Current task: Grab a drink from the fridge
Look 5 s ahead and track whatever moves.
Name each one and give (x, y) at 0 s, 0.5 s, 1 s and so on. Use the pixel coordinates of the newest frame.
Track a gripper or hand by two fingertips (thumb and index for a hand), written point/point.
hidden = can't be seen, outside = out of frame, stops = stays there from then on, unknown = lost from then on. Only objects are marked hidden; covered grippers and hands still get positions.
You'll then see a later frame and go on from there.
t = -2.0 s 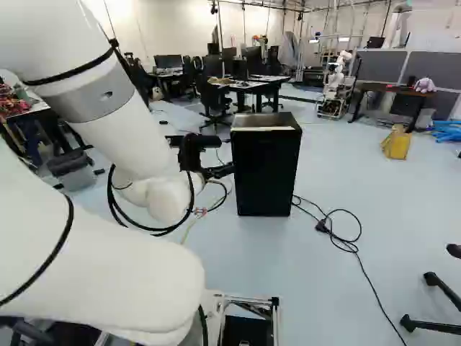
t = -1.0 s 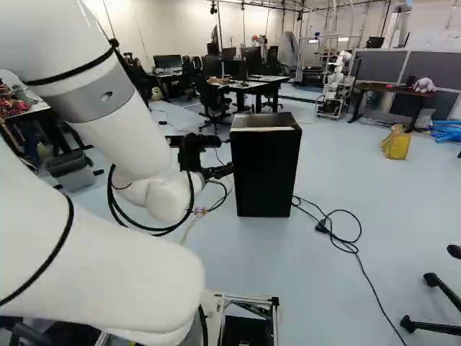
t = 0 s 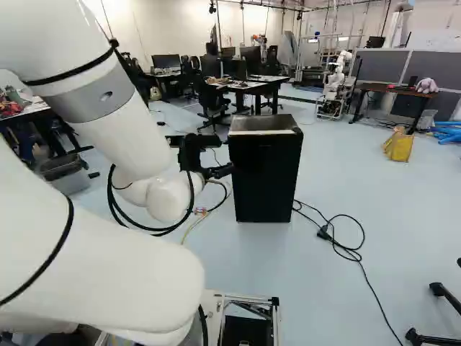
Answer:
black mini fridge door: (264, 177) (264, 180) (264, 182) (264, 184) (264, 187) (264, 189) (264, 192) (263, 194) (263, 195) (267, 195) (272, 196)

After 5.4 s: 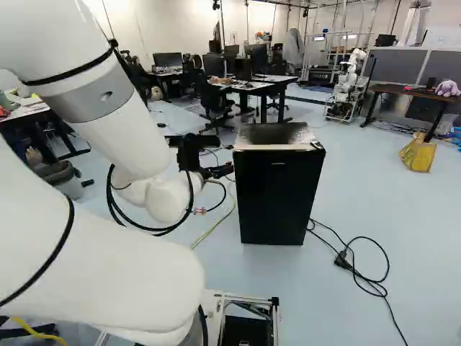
black gripper with orange fingertips: (233, 166)/(194, 160) (231, 165)/(193, 160) (228, 165)/(192, 159) (228, 167)/(193, 159) (228, 168)/(195, 160) (228, 169)/(199, 161) (229, 169)/(204, 160) (230, 170)/(207, 160) (231, 170)/(210, 158) (231, 168)/(213, 154) (232, 167)/(217, 152)

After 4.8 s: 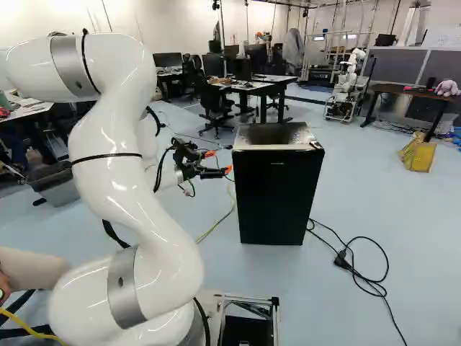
black gripper with orange fingertips: (232, 167)/(215, 152) (233, 167)/(218, 152) (233, 167)/(219, 151) (234, 169)/(220, 153) (235, 172)/(222, 154) (236, 171)/(223, 154) (237, 169)/(223, 156) (238, 169)/(224, 156) (241, 169)/(228, 156) (244, 169)/(231, 156) (245, 169)/(233, 156)
human hand: (1, 290)/(4, 298) (1, 290)/(5, 298) (1, 286)/(10, 293) (2, 279)/(16, 284) (2, 275)/(17, 280) stops

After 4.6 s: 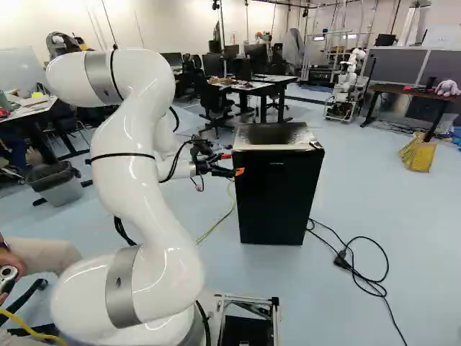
black gripper with orange fingertips: (244, 169)/(232, 156) (245, 169)/(233, 156) (245, 169)/(233, 156) (246, 169)/(233, 156) (246, 170)/(233, 156) (246, 171)/(233, 157) (246, 172)/(233, 158) (246, 174)/(233, 159) (247, 178)/(234, 163) (247, 184)/(235, 169) (247, 189)/(237, 173)

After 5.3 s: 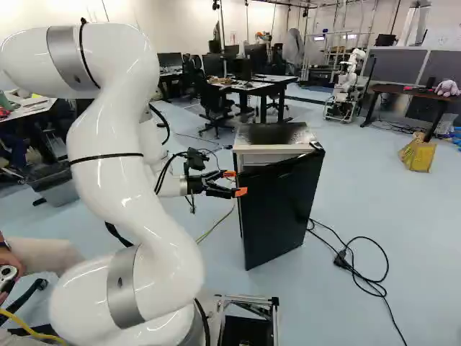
black mini fridge door: (278, 207) (279, 208) (279, 208) (279, 209) (282, 212) (287, 217) (295, 222) (305, 225) (316, 228) (326, 231) (335, 232)
black gripper with orange fingertips: (247, 190)/(237, 174) (249, 193)/(240, 175) (250, 195)/(242, 175) (255, 197)/(248, 175) (262, 204)/(258, 179) (269, 214)/(271, 187) (278, 225)/(287, 197) (291, 232)/(307, 203) (308, 236)/(328, 207) (324, 240)/(350, 211) (337, 245)/(366, 217)

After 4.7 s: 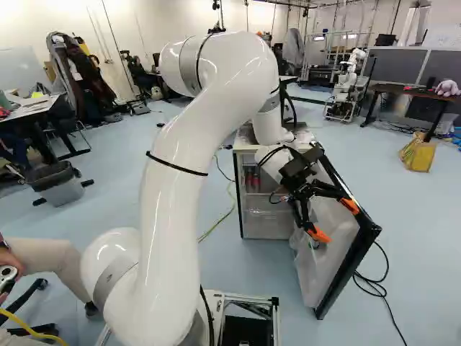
black gripper with orange fingertips: (331, 241)/(358, 213) (341, 247)/(372, 219) (357, 248)/(373, 214) (362, 238)/(362, 204) (367, 227)/(350, 194) (350, 210)/(325, 184) (322, 195)/(294, 176) (304, 187)/(274, 176) (290, 188)/(259, 178) (278, 189)/(247, 181) (280, 190)/(249, 182)

